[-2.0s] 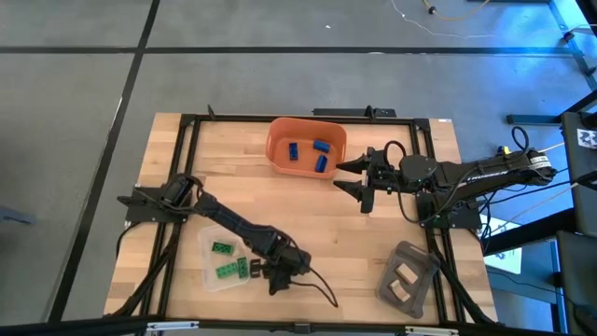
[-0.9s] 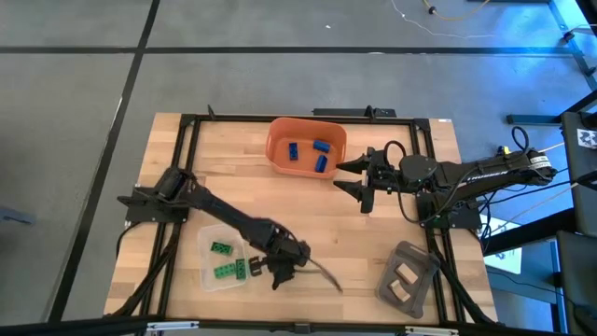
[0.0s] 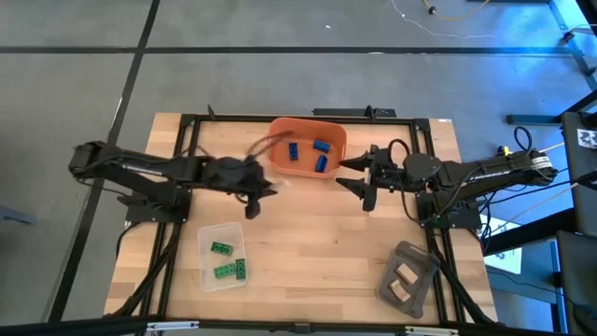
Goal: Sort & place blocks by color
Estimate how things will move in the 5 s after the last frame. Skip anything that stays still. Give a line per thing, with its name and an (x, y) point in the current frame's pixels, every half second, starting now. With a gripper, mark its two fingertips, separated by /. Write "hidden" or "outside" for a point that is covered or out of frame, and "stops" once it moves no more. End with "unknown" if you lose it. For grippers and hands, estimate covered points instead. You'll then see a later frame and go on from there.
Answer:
wooden block: (281, 186) (277, 168) (288, 175) (306, 186) (318, 184) (338, 178) (354, 173) (353, 175) (382, 264) (406, 272) hidden
robot's left gripper: (278, 190)/(278, 192) (279, 173)/(280, 176) (284, 174)/(284, 176) (311, 192)/(311, 194) (311, 192)/(311, 195) (289, 175)/(290, 186) (250, 158)/(250, 169) (245, 154)/(246, 164) stops
robot's right gripper: (336, 179)/(339, 163) (336, 181)/(338, 165) (328, 185)/(330, 170) (307, 190)/(309, 175) (309, 188)/(309, 184) (329, 179)/(330, 176) (357, 170)/(357, 166) (354, 172)/(354, 169) (376, 261)/(376, 258) (414, 276)/(416, 272) (416, 266)/(419, 262)

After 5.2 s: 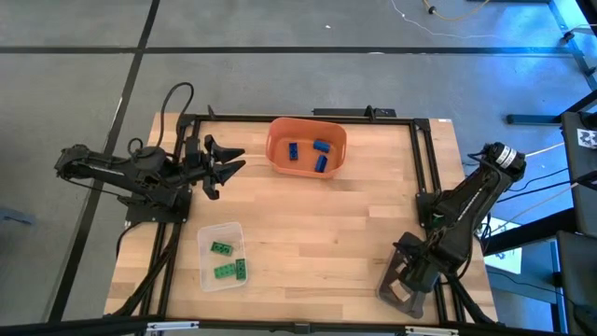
robot's left gripper: (245, 151)/(246, 161) (245, 150)/(246, 160) (245, 150)/(246, 160) (245, 151)/(246, 161) (245, 151)/(246, 162) (245, 151)/(246, 162) (226, 149)/(226, 153) (222, 164)/(222, 164) (231, 175)/(231, 175) (237, 178)/(237, 178) (237, 178)/(237, 178)
robot's right gripper: (416, 268)/(421, 261) (407, 278)/(413, 266) (338, 219)/(341, 204) (325, 192)/(323, 178) (325, 189)/(323, 172) (325, 189)/(323, 172) (325, 189)/(323, 172) (326, 189)/(323, 172) (326, 188)/(323, 172) (325, 187)/(323, 172) (349, 178)/(349, 177)

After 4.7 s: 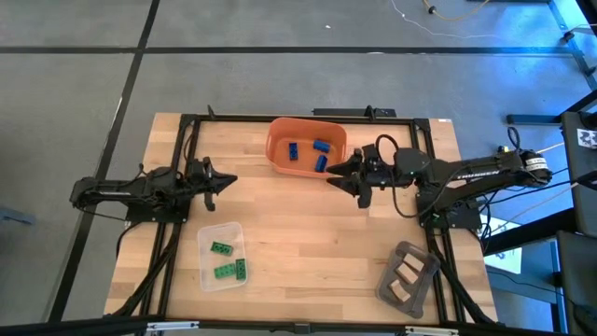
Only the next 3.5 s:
robot's right gripper: (326, 181)/(326, 171) (366, 183)/(366, 183) (377, 189)/(377, 189) (379, 200)/(379, 200) (373, 192)/(373, 192) stops

